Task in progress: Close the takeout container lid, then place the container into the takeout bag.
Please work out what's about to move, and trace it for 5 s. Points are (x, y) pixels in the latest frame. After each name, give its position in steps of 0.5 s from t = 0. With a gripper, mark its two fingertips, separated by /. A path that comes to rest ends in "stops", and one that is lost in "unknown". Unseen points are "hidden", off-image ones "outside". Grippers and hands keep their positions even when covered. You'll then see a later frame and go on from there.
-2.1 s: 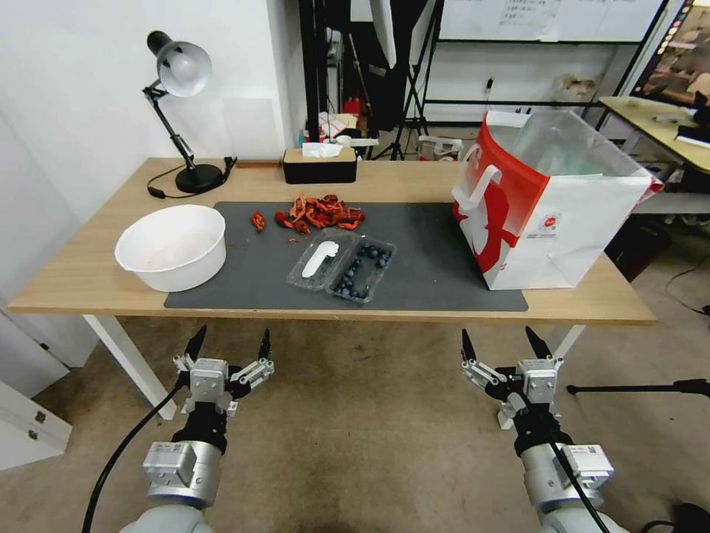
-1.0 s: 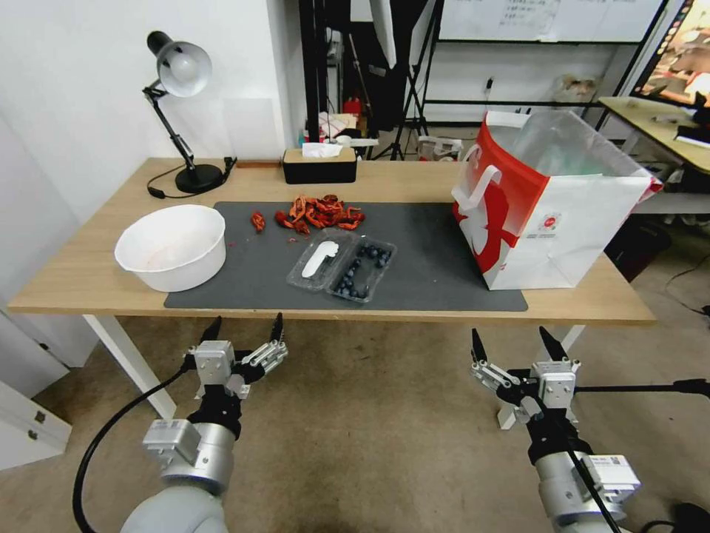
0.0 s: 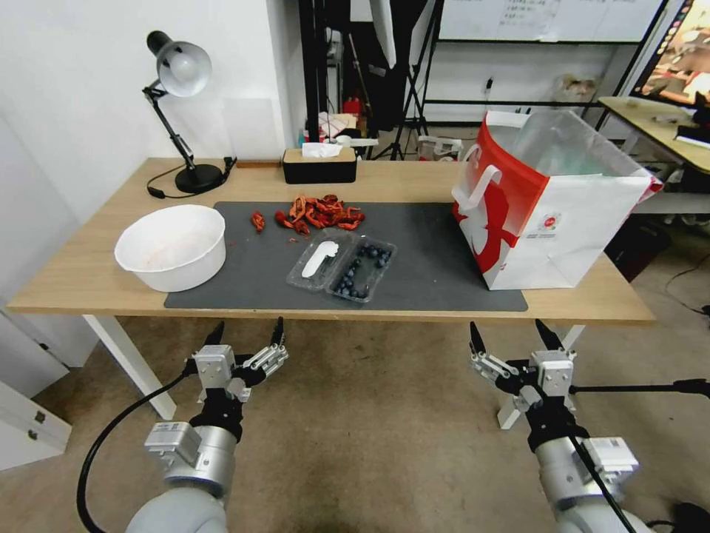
robot's left gripper: (226, 323)/(281, 318) (221, 324)/(277, 318) (214, 327)/(271, 321) (212, 328)/(269, 321) (211, 328)/(267, 321) (209, 329)/(265, 322) (208, 331)/(264, 323) (208, 333)/(264, 325) stops
robot's right gripper: (535, 322)/(472, 325) (510, 288)/(454, 293) (445, 285)/(395, 296) (409, 285)/(362, 303) (395, 286)/(351, 307) (389, 285)/(347, 306) (395, 283)/(352, 302) (406, 280)/(362, 298) (423, 283)/(379, 300) (435, 288)/(390, 304) (484, 270)/(430, 276)

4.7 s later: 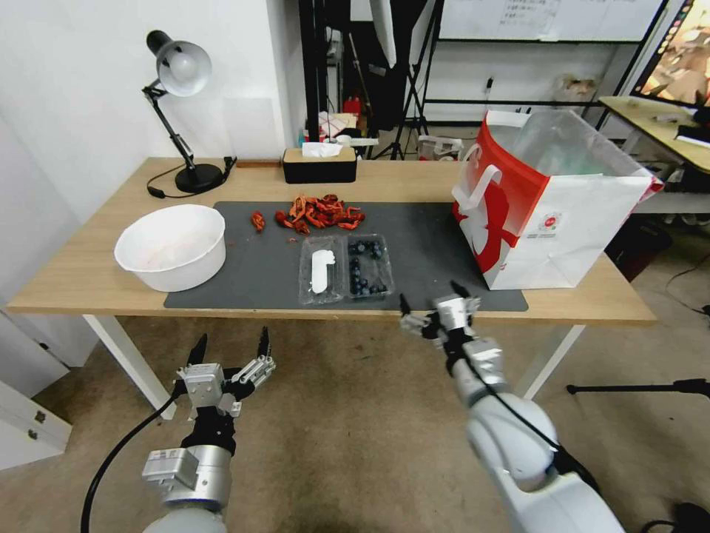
robot's left gripper: (208, 335)/(266, 328) (212, 335)/(269, 328) (220, 335)/(276, 330) (258, 325)/(300, 308) (308, 305)/(333, 271) (338, 305)/(363, 273) (338, 305)/(363, 272) (335, 308)/(360, 276) (335, 306)/(359, 273) (333, 303)/(356, 271) (331, 299)/(352, 266)
robot's right gripper: (451, 282)/(402, 295) (504, 281)/(447, 284) (514, 321)/(456, 321) (509, 320)/(451, 321) (503, 321)/(446, 324) (503, 326)/(447, 329) (504, 330)/(447, 332) stops

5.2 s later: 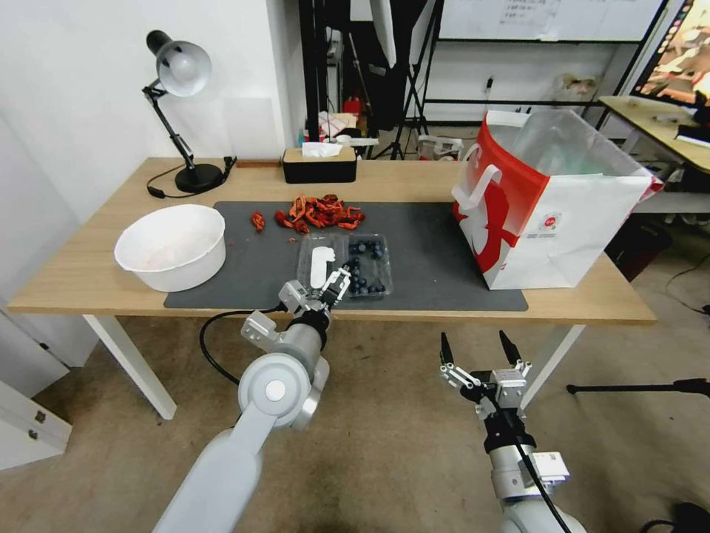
clear plastic clamshell container of blueberries: (345, 266) (344, 263) (346, 260) (349, 259) (354, 257) (363, 257) (369, 257) stops
robot's left gripper: (330, 296)/(350, 263) (328, 288)/(351, 258) (322, 278)/(350, 253) (320, 267)/(347, 242) (327, 258)/(354, 236) (353, 252)/(381, 231) (375, 256)/(404, 237) (389, 267)/(412, 253) (395, 269)/(402, 265) (393, 269)/(393, 268) (390, 270)/(390, 270)
robot's right gripper: (498, 333)/(443, 335) (496, 334)/(441, 337) (494, 335)/(438, 338) (493, 335)/(437, 338) (493, 336)/(438, 338) (494, 337)/(439, 340) (494, 337)/(439, 339) (499, 333)/(442, 335) (533, 276)/(483, 269) (491, 250)/(464, 227) (440, 245)/(409, 227)

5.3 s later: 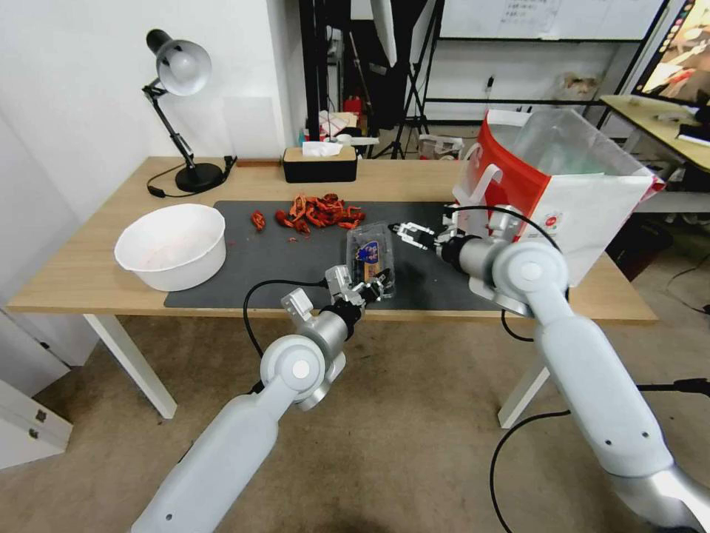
clear plastic clamshell container of blueberries: (371, 262) (371, 262) (371, 262) (371, 261) (371, 261) (372, 262) (373, 263) (369, 252) (364, 240) (384, 185) (505, 82)
robot's left gripper: (389, 271)/(389, 270) (389, 272)/(389, 272) (388, 271)/(388, 271) (388, 271)/(388, 271) (387, 269)/(387, 269) (385, 269)/(385, 269) (375, 272)/(376, 272) (344, 287)/(344, 287) (310, 306)/(313, 305) (273, 312)/(300, 314) (257, 322)/(301, 325)
robot's right gripper: (424, 242)/(390, 226) (407, 258)/(373, 243) (400, 262)/(366, 246) (394, 267)/(361, 250) (385, 268)/(361, 255) (380, 264)/(375, 262) (380, 261)/(380, 261) (379, 257)/(379, 257) (373, 245)/(372, 245) (384, 189)/(384, 189) (523, 66)/(523, 66)

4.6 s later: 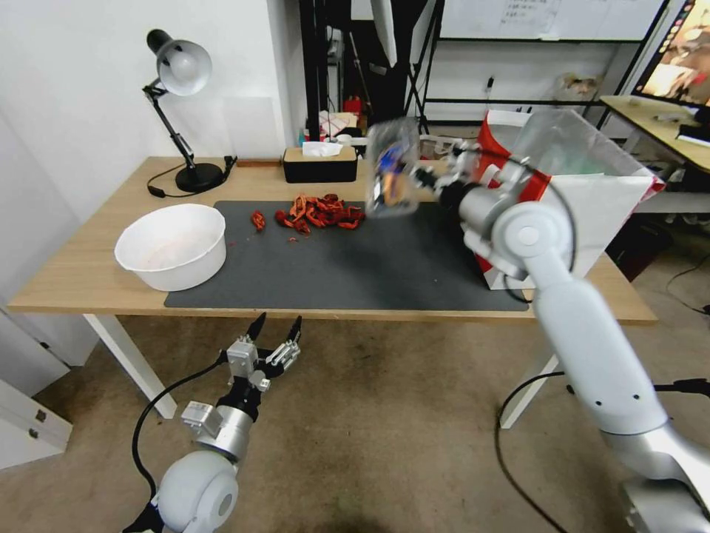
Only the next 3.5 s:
clear plastic clamshell container of blueberries: (392, 168) (534, 60) (600, 72) hidden hidden hidden hidden hidden
robot's left gripper: (267, 314)/(300, 317) (257, 322)/(301, 325) (259, 322)/(303, 323) (258, 314)/(303, 315) (258, 312)/(302, 312) (256, 308)/(300, 308) (252, 313)/(298, 314) (250, 316)/(296, 317)
robot's right gripper: (401, 165)/(401, 165) (557, 50)/(557, 49) (618, 77)/(616, 76) (605, 108)/(572, 96) (572, 113)/(517, 113) (539, 212)/(483, 222) (531, 305)/(476, 307) (525, 328)/(472, 325)

